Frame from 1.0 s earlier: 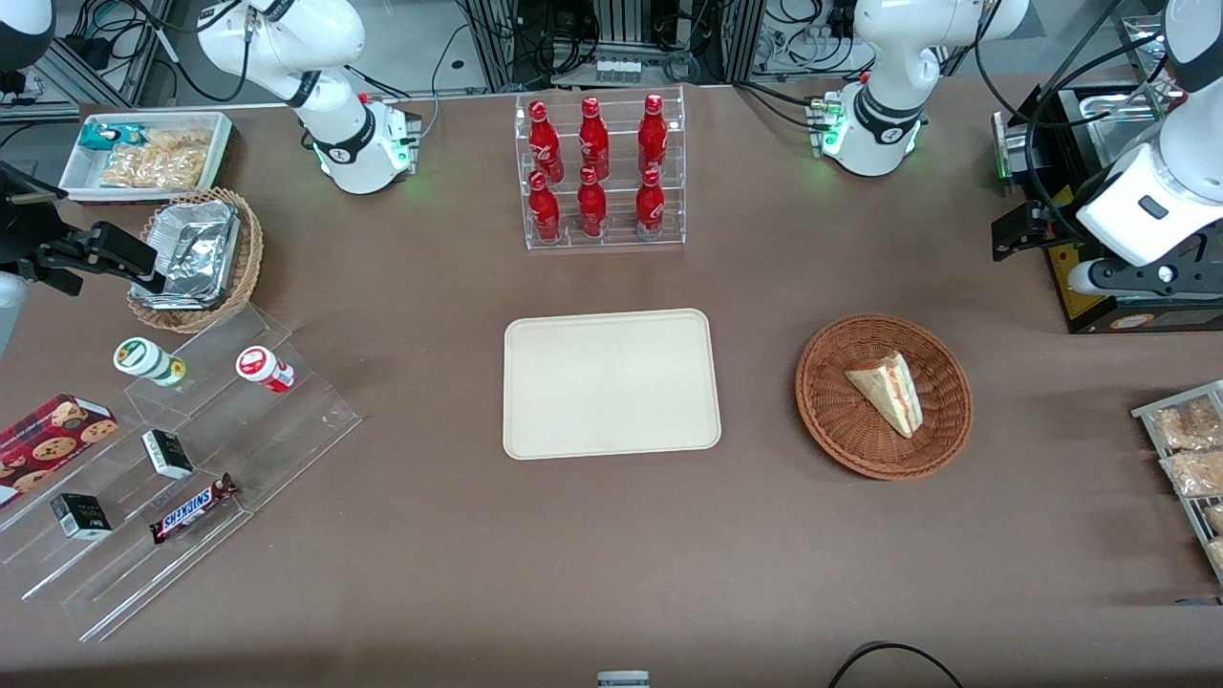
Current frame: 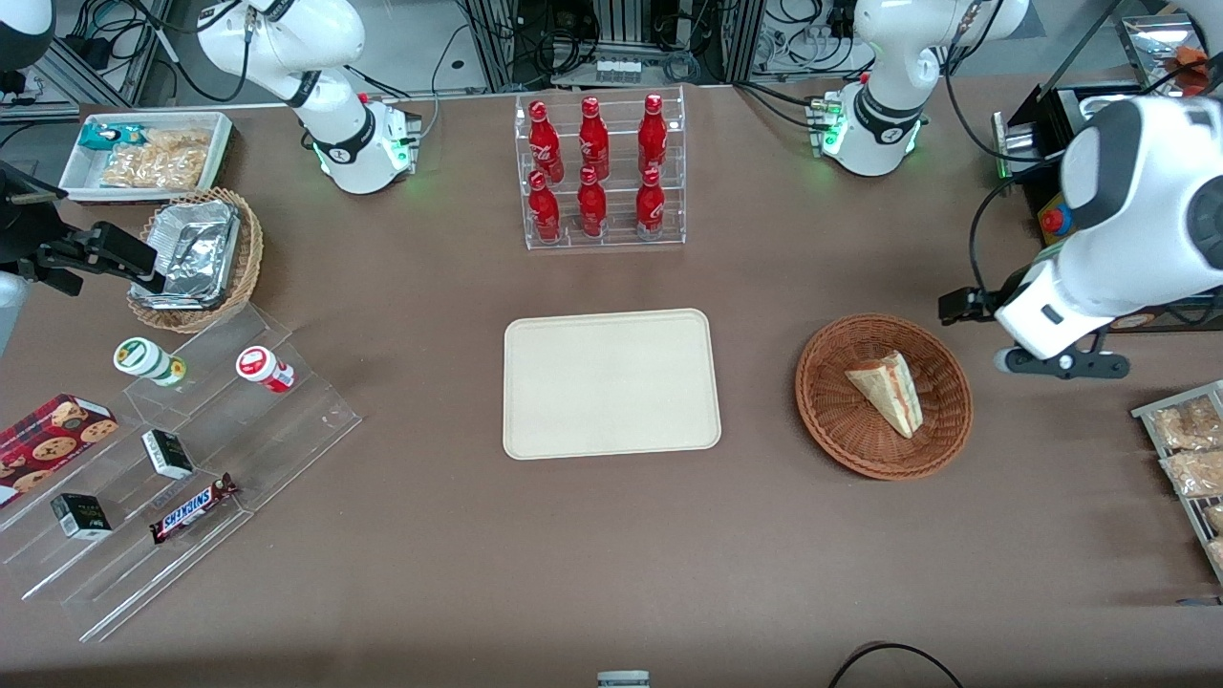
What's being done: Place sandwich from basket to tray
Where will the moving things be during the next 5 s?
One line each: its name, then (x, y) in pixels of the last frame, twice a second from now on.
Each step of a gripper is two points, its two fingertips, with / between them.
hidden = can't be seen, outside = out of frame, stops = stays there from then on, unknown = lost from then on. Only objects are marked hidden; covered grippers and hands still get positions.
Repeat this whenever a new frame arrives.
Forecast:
wedge sandwich: (887, 392) (887, 392) (887, 392) (887, 392) (887, 392) (887, 392) (884, 388) (852, 386) (773, 394) (688, 390) (628, 378)
gripper: (946, 319)/(1013, 323) (908, 344)/(967, 343) (889, 355)/(940, 340) (881, 376)/(918, 344) (875, 389)/(910, 356) (873, 392)/(900, 364) (884, 381)/(891, 374) (857, 366)/(865, 361) (768, 370)/(777, 367) (678, 362)/(686, 360) (620, 355)/(628, 353)

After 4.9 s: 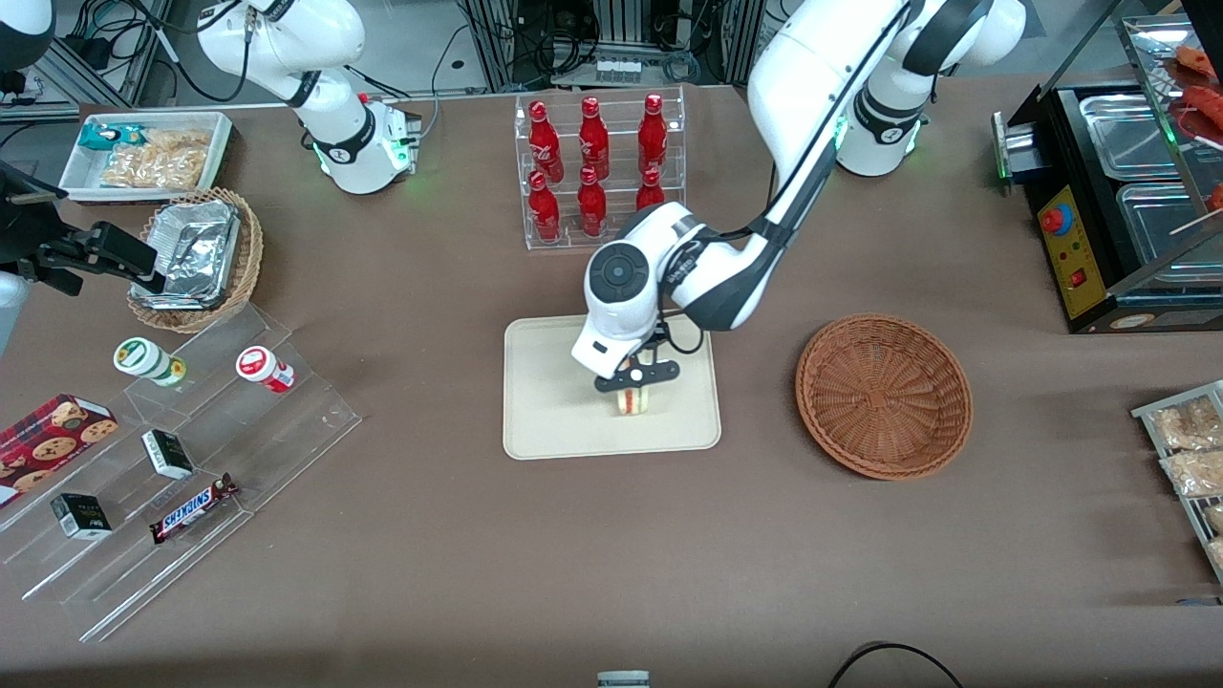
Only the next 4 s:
gripper: (626, 354)/(634, 353) (607, 356)/(615, 354) (592, 361)/(623, 355) (606, 359)/(660, 347) (701, 369)/(758, 350) (790, 382)/(848, 362) (883, 350)/(947, 333) (933, 297)/(1002, 287) (981, 259)/(1056, 253)

